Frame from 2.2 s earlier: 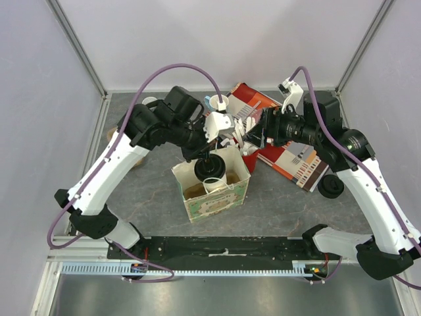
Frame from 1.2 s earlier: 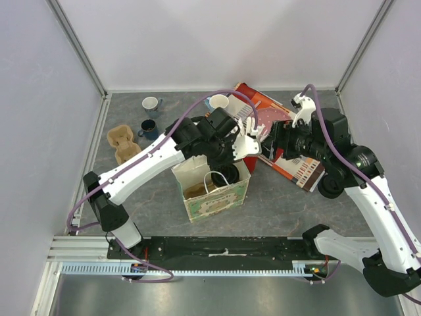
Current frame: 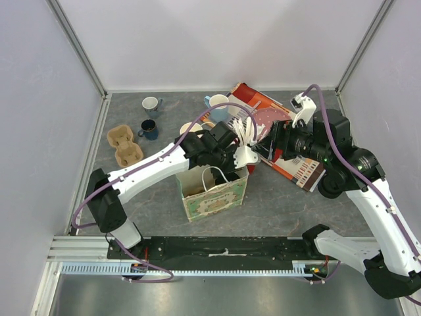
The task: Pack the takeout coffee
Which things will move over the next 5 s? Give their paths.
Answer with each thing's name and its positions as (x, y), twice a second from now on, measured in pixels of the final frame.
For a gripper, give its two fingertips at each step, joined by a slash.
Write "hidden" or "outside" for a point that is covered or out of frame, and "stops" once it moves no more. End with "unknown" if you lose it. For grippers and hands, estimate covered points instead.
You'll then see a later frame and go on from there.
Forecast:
white coffee cup with black lid: (226, 182) (226, 182) (226, 182) (226, 182) (226, 182) (226, 182) (230, 183) (238, 186) (245, 190) (249, 193) (253, 197)
green patterned paper bag: (212, 186) (212, 185) (212, 185) (212, 185) (212, 185) (212, 185) (214, 185) (220, 185) (228, 188) (233, 191) (239, 193)
robot's left gripper: (228, 171)/(229, 174) (225, 161)/(226, 168) (212, 147)/(215, 157) (212, 128)/(216, 141) (172, 110)/(182, 116) (170, 123)/(179, 128) (175, 128)/(182, 133) (178, 132)/(185, 137) (183, 136)/(190, 142) (195, 145)/(201, 151) (205, 141)/(209, 148)
robot's right gripper: (253, 147)/(271, 143) (251, 142)/(268, 139) (244, 123)/(257, 122) (244, 122)/(253, 121) (237, 152)/(249, 150) (236, 157)/(240, 157) (244, 160)/(244, 160) (253, 164)/(253, 164) (264, 175)/(264, 175) (268, 177)/(268, 177) (273, 181)/(273, 181)

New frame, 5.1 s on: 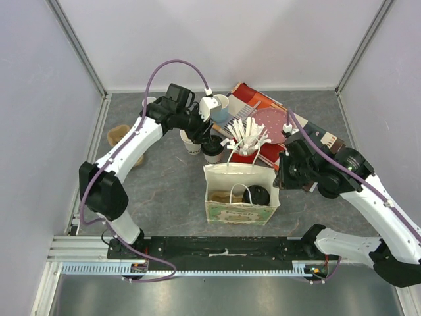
white coffee cup with black lid: (212, 149) (212, 149) (212, 149) (212, 149) (212, 149) (212, 151) (211, 153) (198, 151) (200, 127) (207, 154) (214, 185)
robot's left gripper: (207, 133)/(211, 141) (214, 123)/(216, 132) (217, 127)/(215, 136) (217, 134)/(214, 142) (217, 133)/(215, 141) (217, 138)/(215, 144) (215, 142)/(215, 142) (200, 136)/(200, 136) (196, 106)/(196, 106) (219, 137)/(219, 137) (218, 169)/(218, 169)

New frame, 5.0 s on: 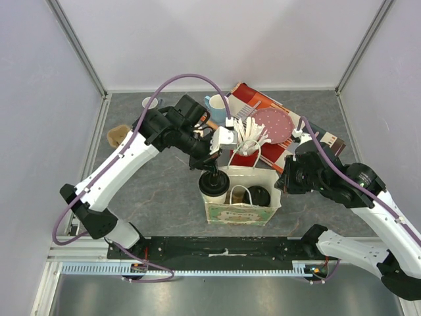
white coffee cup with black lid: (214, 188) (220, 193) (223, 195) (226, 195) (227, 195) (227, 195) stops
robot's left gripper: (218, 171)/(218, 171) (224, 183)/(224, 183) (229, 187)/(229, 187) (229, 189)/(229, 189) (230, 188)/(230, 188) (231, 183)/(227, 189) (231, 170)/(226, 180) (229, 138)/(229, 153) (210, 95)/(218, 104) (194, 99)/(204, 104) (199, 106)/(208, 111)
robot's right gripper: (276, 185)/(276, 185) (278, 185)/(278, 185) (279, 185)/(279, 185) (277, 184)/(277, 184) (277, 184)/(277, 184) (277, 184)/(277, 184) (271, 182)/(279, 182) (270, 156)/(292, 157) (264, 81)/(286, 85) (258, 86)/(268, 87) (244, 104)/(253, 103)

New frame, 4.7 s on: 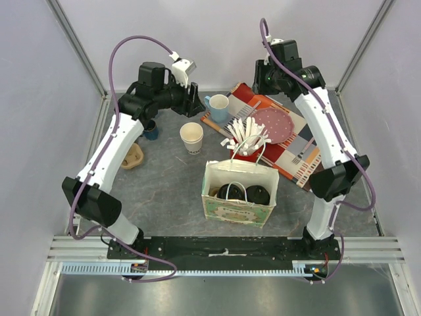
white wrapped straw: (241, 134) (241, 134) (241, 134) (241, 134) (242, 131) (245, 119) (248, 138) (251, 157) (254, 172) (258, 176) (262, 179)
robot's left gripper: (195, 103)/(205, 108) (202, 109)/(210, 113) (209, 116)/(215, 120) (210, 116)/(216, 120) (212, 117)/(217, 121) (214, 119)/(220, 124) (221, 125)/(227, 130) (229, 128)/(234, 133) (229, 129)/(233, 133) (232, 132)/(232, 132) (229, 129)/(232, 132)
robot's right gripper: (253, 90)/(260, 90) (243, 113)/(252, 112) (232, 121)/(238, 119) (232, 122)/(234, 120) (235, 118)/(235, 118) (247, 93)/(247, 93) (278, 75)/(278, 75) (273, 133)/(273, 133) (269, 150)/(279, 151) (272, 147)/(286, 148) (273, 143)/(287, 143)

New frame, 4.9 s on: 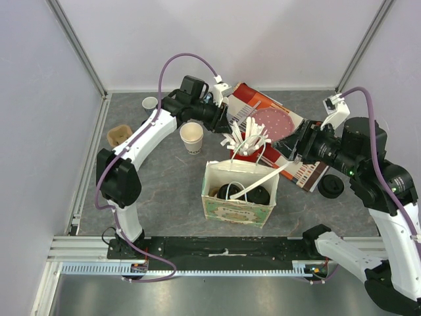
white wrapped straw: (237, 139) (237, 139) (237, 139) (235, 137) (232, 128) (232, 118) (233, 119) (234, 120) (237, 133) (236, 140) (235, 135)
white wrapped straw: (232, 145) (232, 145) (232, 145) (230, 146) (221, 151) (217, 160) (218, 164) stops
robot's left gripper: (230, 129)/(232, 132) (226, 134)/(229, 137) (229, 134)/(229, 134) (229, 128)/(229, 128) (225, 114)/(225, 114) (226, 104)/(226, 104) (226, 104)/(226, 104) (226, 104)/(226, 104) (231, 120)/(231, 120) (233, 128)/(233, 128) (234, 126)/(234, 126)
robot's right gripper: (273, 143)/(287, 143) (273, 143)/(287, 143) (273, 143)/(286, 143) (275, 145)/(289, 147) (273, 134)/(288, 135) (260, 116)/(274, 113) (236, 111)/(248, 102) (220, 116)/(229, 105) (238, 114)/(252, 102) (244, 114)/(258, 104) (244, 115)/(259, 106)

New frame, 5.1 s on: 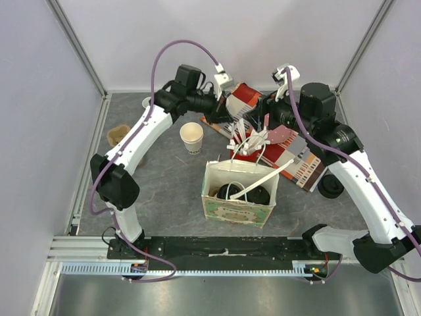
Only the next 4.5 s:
white wrapped straw: (234, 134) (232, 118) (223, 130) (229, 125) (234, 120) (236, 115) (238, 111) (239, 112) (242, 113) (245, 114)
robot's left gripper: (233, 120)/(233, 120) (220, 100)/(220, 100) (222, 101)/(222, 101) (223, 99)/(223, 99) (224, 96)/(224, 96) (218, 93)/(224, 106) (194, 119)/(198, 128) (206, 147)/(201, 161) (215, 161)/(207, 174) (214, 165)/(205, 175)
robot's right gripper: (245, 114)/(260, 106) (232, 107)/(245, 97) (223, 113)/(233, 101) (232, 117)/(243, 102) (220, 104)/(220, 104) (228, 97)/(228, 97) (234, 92)/(234, 92) (235, 94)/(235, 94) (238, 97)/(238, 97) (243, 98)/(243, 98)

